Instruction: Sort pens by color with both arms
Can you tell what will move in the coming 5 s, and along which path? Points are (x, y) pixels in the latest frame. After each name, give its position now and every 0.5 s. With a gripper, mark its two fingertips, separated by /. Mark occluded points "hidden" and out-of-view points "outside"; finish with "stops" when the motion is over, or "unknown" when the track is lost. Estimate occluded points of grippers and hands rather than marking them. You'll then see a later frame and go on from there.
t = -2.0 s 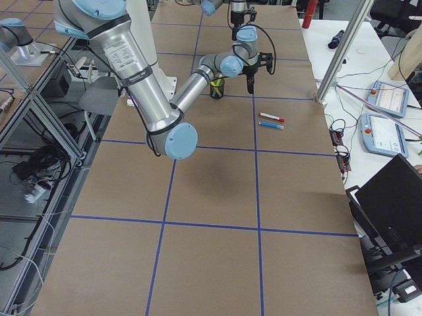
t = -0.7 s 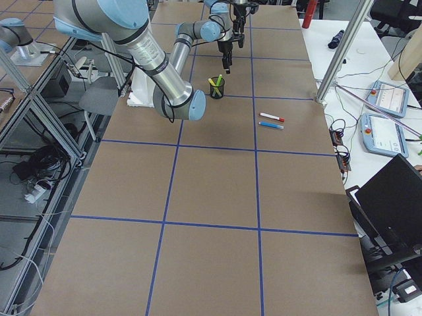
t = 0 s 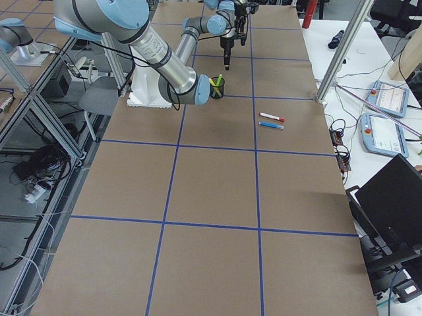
green highlighter pen: (217, 84) (217, 84) (217, 84) (217, 84) (217, 84) (217, 84) (217, 84) (218, 82) (219, 80) (227, 73) (234, 66)
robot's right gripper: (228, 66)/(227, 70) (227, 69)/(226, 72) (225, 70)/(225, 73) (224, 73)/(224, 76) (223, 74)/(222, 76) (221, 76)/(221, 78) (220, 77)/(220, 79) (220, 77)/(220, 78) (221, 74)/(221, 75) (227, 65)/(227, 67) (235, 57)/(235, 58)

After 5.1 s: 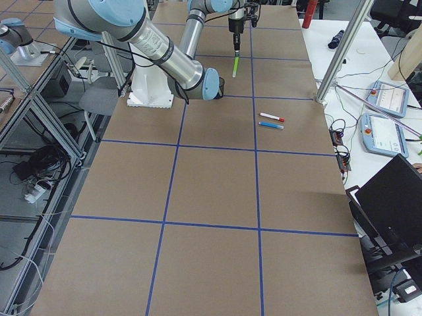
green highlighter pen: (235, 65) (251, 73) (268, 80) (278, 87) (282, 93) (279, 99) (274, 105) (269, 111) stops
robot's left gripper: (241, 34)/(236, 39) (241, 34)/(236, 39) (241, 34)/(236, 39) (241, 35)/(237, 40) (241, 35)/(236, 40) (241, 35)/(236, 40) (241, 35)/(236, 40) (241, 35)/(237, 39) (240, 35)/(238, 40) (235, 40)/(234, 45) (224, 46)/(225, 53)
robot's right gripper: (237, 56)/(237, 57) (250, 55)/(250, 57) (265, 67)/(265, 68) (278, 80)/(278, 81) (279, 85)/(279, 87) (277, 89)/(277, 90) (276, 86)/(276, 90) (274, 77)/(273, 85) (273, 71)/(273, 80) (276, 72)/(277, 82) (276, 80)/(279, 90)

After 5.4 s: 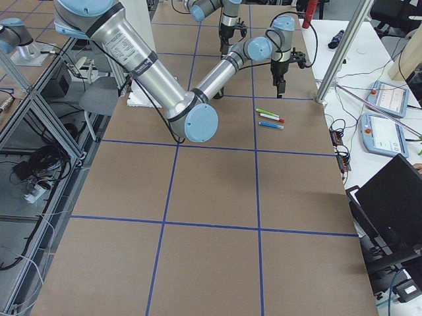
robot's left gripper: (222, 53)/(222, 61) (223, 60)/(221, 68) (221, 67)/(218, 73) (218, 72)/(215, 78) (217, 73)/(214, 79) (216, 75)/(213, 79) (214, 75)/(211, 80) (213, 76)/(212, 79) (213, 77)/(212, 78) (212, 74)/(211, 76) (212, 64)/(211, 66)

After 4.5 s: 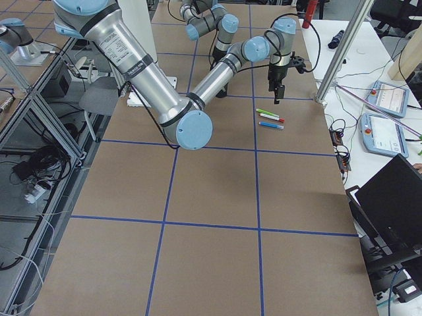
yellow highlighter pen: hidden hidden hidden (234, 59) (250, 71) (259, 82) (266, 91) (273, 100) (276, 103) stops
robot's left gripper: (212, 74)/(211, 76) (212, 64)/(211, 65) (216, 53)/(215, 54) (225, 51)/(224, 52) (240, 64)/(239, 66) (258, 80)/(258, 82) (269, 89)/(268, 91) (271, 91)/(270, 93) (272, 88)/(268, 95) (272, 85)/(268, 93) (266, 73)/(263, 82)

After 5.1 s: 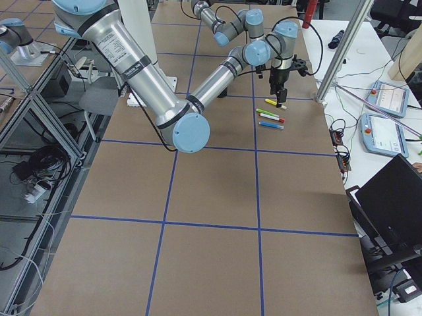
robot's left gripper: (264, 70)/(261, 78) (256, 40)/(252, 47) (258, 13)/(252, 19) outside/(250, 0) outside outside stops
robot's right gripper: (272, 95)/(278, 107) (279, 108)/(288, 121) (279, 137)/(291, 153) (268, 170)/(281, 188) (254, 195)/(263, 217) (247, 203)/(253, 226) stops

